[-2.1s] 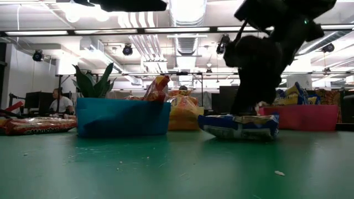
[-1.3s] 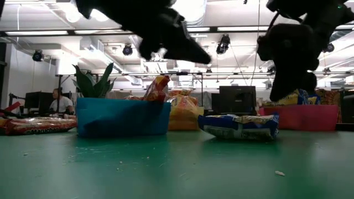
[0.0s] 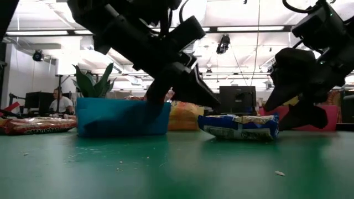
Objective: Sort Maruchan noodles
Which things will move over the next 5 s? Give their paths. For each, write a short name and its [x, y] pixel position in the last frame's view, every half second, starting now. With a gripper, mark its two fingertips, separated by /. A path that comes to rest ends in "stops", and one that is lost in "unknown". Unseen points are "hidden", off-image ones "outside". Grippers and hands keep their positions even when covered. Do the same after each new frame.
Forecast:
blue Maruchan noodle packet: [238, 127] [235, 126] [233, 125] [228, 121] [230, 98] [251, 72] [281, 74] [308, 81] [318, 86] [314, 94] [309, 95]
robot's left gripper: [217, 102]/[217, 104] [216, 116]/[216, 118] [216, 117]/[216, 119] [216, 94]/[216, 95] outside outside outside outside outside outside outside
robot's right gripper: [265, 110]/[275, 129] [245, 103]/[252, 124] [232, 116]/[237, 129] [231, 114]/[231, 114] [230, 77]/[230, 77] [249, 54]/[249, 54] [292, 47]/[292, 47] [307, 63]/[307, 63] [316, 67]/[316, 67] [301, 78]/[304, 76] [286, 72]/[292, 69]

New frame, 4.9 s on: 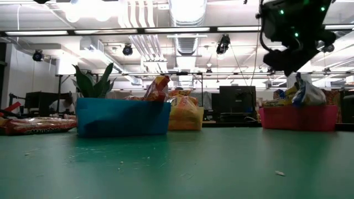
blue Maruchan noodle packet: [309, 95] [309, 98] [310, 104] [308, 104] [308, 101] stops
robot's left gripper: outside outside outside outside outside outside outside [129, 24]/[131, 25] [95, 67]/[96, 67] [56, 109]/[57, 110] [43, 117]/[51, 122]
robot's right gripper: [289, 75]/[295, 71] [298, 85]/[298, 85] [299, 107]/[299, 107] [295, 110]/[295, 110] [293, 86]/[293, 86] [294, 89]/[294, 89] [293, 99]/[293, 99] [276, 80]/[276, 80] [261, 55]/[261, 55] [257, 44]/[257, 44] [257, 44]/[257, 44]

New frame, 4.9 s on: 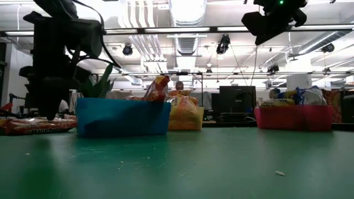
red Maruchan noodle packet: [36, 126] [38, 126] [38, 125] [36, 119] [38, 123] [39, 125] [39, 125] [39, 125] [39, 123] [62, 111] [92, 100]
robot's left gripper: [43, 116]/[49, 120] [48, 124]/[58, 131] [49, 125]/[53, 129] [52, 106]/[52, 106] [51, 92]/[51, 92] [44, 93]/[42, 97] [39, 112]/[31, 117] [33, 123]/[31, 131] [30, 129]/[30, 132] [50, 115]/[50, 115] [102, 64]/[102, 64]

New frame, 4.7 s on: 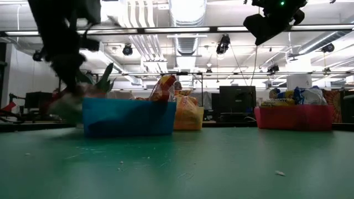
red Maruchan noodle packet: [77, 103] [102, 97] [126, 91] [126, 92] [125, 92] [121, 100] [122, 100] [120, 97] [121, 99] [121, 105] [122, 107]
robot's left gripper: [72, 95]/[72, 95] [122, 49]/[122, 49] [111, 85]/[111, 85] [92, 73]/[89, 71] [127, 72]/[127, 73] [126, 102]/[127, 102] [137, 82]/[137, 82] [126, 100]/[126, 101] [141, 94]/[142, 94] [149, 86]/[149, 86] [148, 109]/[148, 110]

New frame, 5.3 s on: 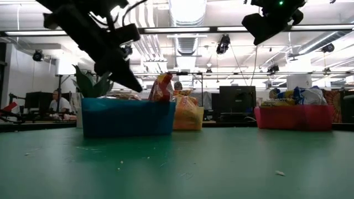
robot's left gripper: [141, 92]/[141, 93] [132, 106]/[132, 107] [139, 53]/[139, 52] [106, 41]/[106, 40] [93, 68]/[93, 67] [93, 72]/[94, 71] stops
robot's right gripper: [256, 44]/[256, 44] [254, 44]/[254, 44] [257, 54]/[257, 54] [250, 46]/[250, 46] [275, 34]/[275, 34] [274, 59]/[274, 59] [275, 65]/[275, 65] stops

